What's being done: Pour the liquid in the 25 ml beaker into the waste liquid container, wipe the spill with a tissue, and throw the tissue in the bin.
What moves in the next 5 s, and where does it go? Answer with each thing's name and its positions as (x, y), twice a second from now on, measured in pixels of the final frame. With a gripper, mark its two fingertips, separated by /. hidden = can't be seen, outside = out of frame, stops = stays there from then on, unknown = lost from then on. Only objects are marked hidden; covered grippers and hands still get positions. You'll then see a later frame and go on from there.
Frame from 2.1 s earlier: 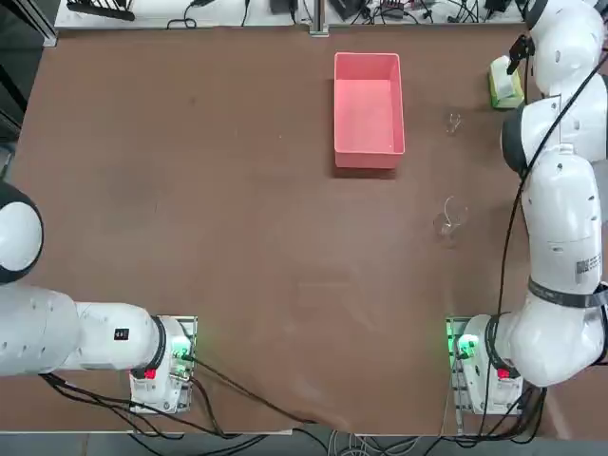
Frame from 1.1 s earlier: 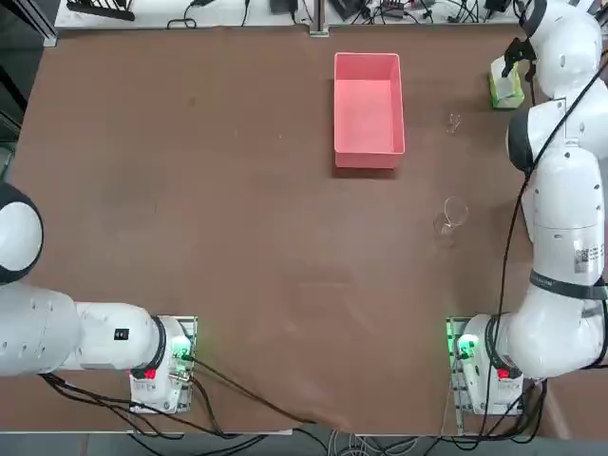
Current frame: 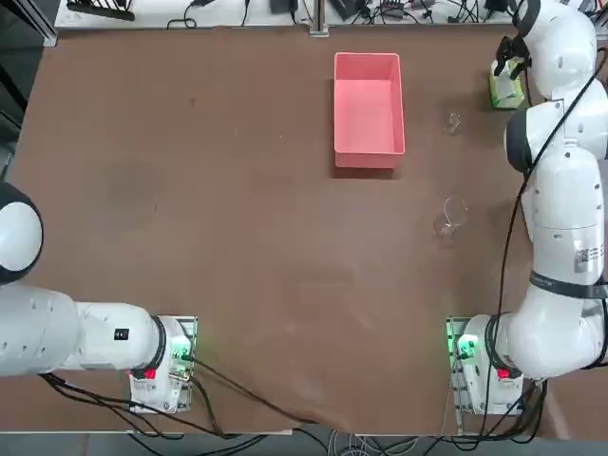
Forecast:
black two-finger gripper: (496, 75)/(513, 79) (497, 79)/(514, 83) (498, 80)/(514, 84) (499, 82)/(513, 84) (502, 84)/(512, 85) (505, 85)/(511, 86) (506, 85)/(510, 86) (506, 84)/(510, 85) (507, 84)/(511, 85) (509, 82)/(513, 83) (511, 74)/(514, 75)

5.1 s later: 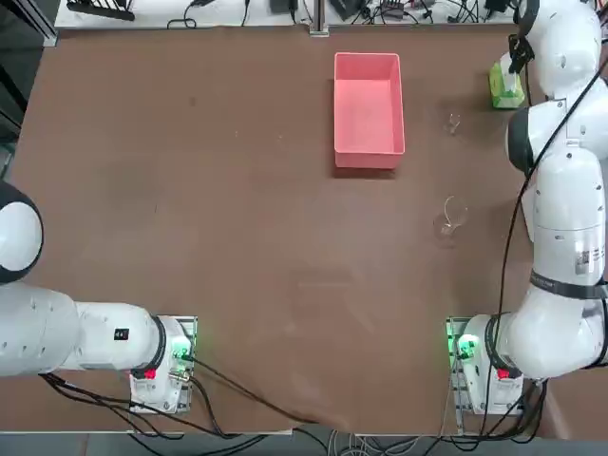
white tissue: (507, 73) (511, 66) (511, 55) (501, 43) (472, 43) (432, 32) (415, 37) (411, 49) (410, 62) (409, 72) (408, 79)
black two-finger gripper: (511, 72)/(515, 73) (513, 61)/(516, 62) (512, 47)/(515, 47) (500, 36)/(504, 37) (466, 32)/(470, 34) (432, 24)/(436, 25) (418, 33)/(420, 36) (414, 46)/(417, 49) (413, 58)/(416, 61) (412, 69)/(415, 72) (412, 78)/(415, 81)

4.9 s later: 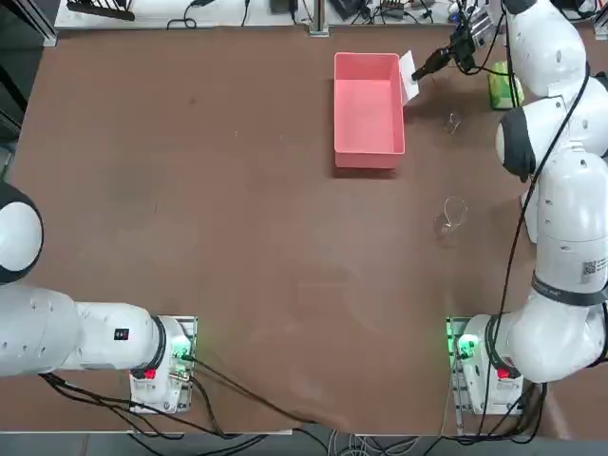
white tissue: (409, 78) (407, 82) (407, 85) (407, 87) (408, 89) (407, 94) (406, 98) stops
black two-finger gripper: (412, 77)/(415, 80) (410, 82)/(413, 85) (410, 86)/(413, 89) (409, 90)/(412, 92) (409, 92)/(412, 95) (409, 97)/(411, 100) (408, 101)/(410, 104) (404, 101)/(407, 104) stops

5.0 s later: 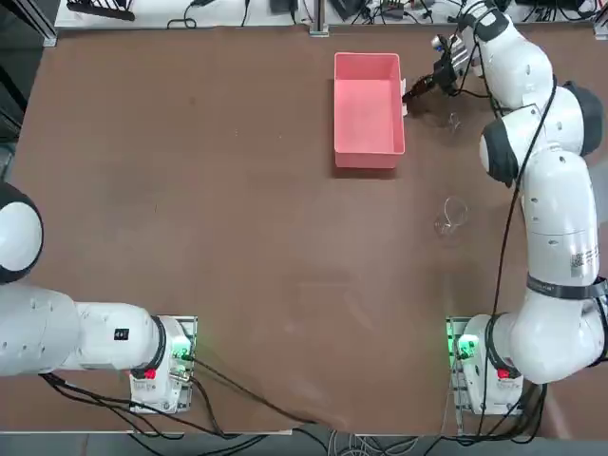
white tissue: (401, 98) (400, 97) (398, 96) (398, 96) (398, 96) (398, 96) (401, 96) (407, 95) (434, 85) (470, 71) (505, 55)
black two-finger gripper: (400, 99)/(403, 102) (399, 97)/(402, 100) (397, 95)/(400, 97) (397, 94)/(400, 97) (397, 93)/(400, 96) (397, 92)/(400, 95) (401, 91)/(404, 94) (409, 89)/(412, 92) (440, 79)/(443, 82) (474, 62)/(477, 65) (508, 44)/(511, 47)

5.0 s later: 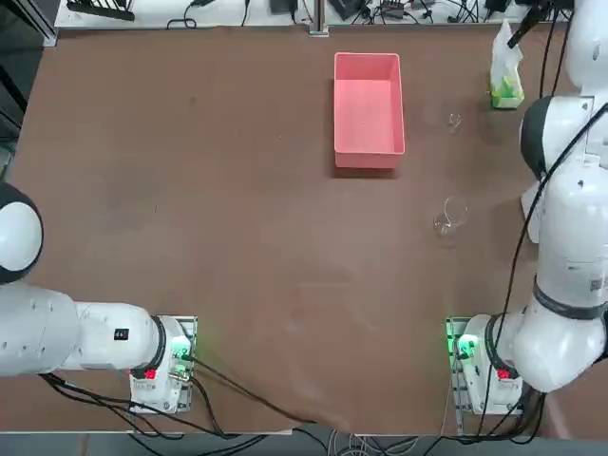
white tissue: (505, 55) (504, 55) (508, 55) (507, 55) (495, 57) (484, 55) (491, 45) (515, 45) (534, 77) (555, 121) (563, 169)
black two-finger gripper: (508, 44)/(511, 47) (509, 43)/(512, 46) (513, 42)/(516, 45) (511, 43)/(514, 45) (499, 45)/(502, 47) (488, 43)/(492, 46) (495, 31)/(498, 33) (516, 32)/(520, 34) (538, 63)/(543, 65) (561, 108)/(565, 111) (568, 157)/(573, 160)

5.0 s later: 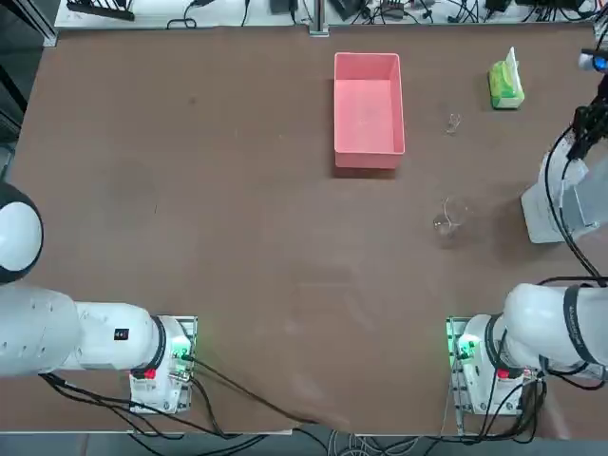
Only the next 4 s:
white tissue: (563, 169) (573, 194) (578, 201) (584, 205) stops
white lidded bin: (562, 206) (562, 206) (562, 206) (563, 206) (564, 208) (566, 209) (568, 211) (572, 213) (578, 216)
black two-finger gripper: (568, 157)/(573, 160) (578, 185)/(582, 187) (581, 194)/(589, 196) (591, 203)/(601, 205) (597, 206)/(606, 208) (597, 204)/(606, 206) (597, 203)/(606, 204) (597, 200)/(606, 202) (597, 195)/(606, 198)

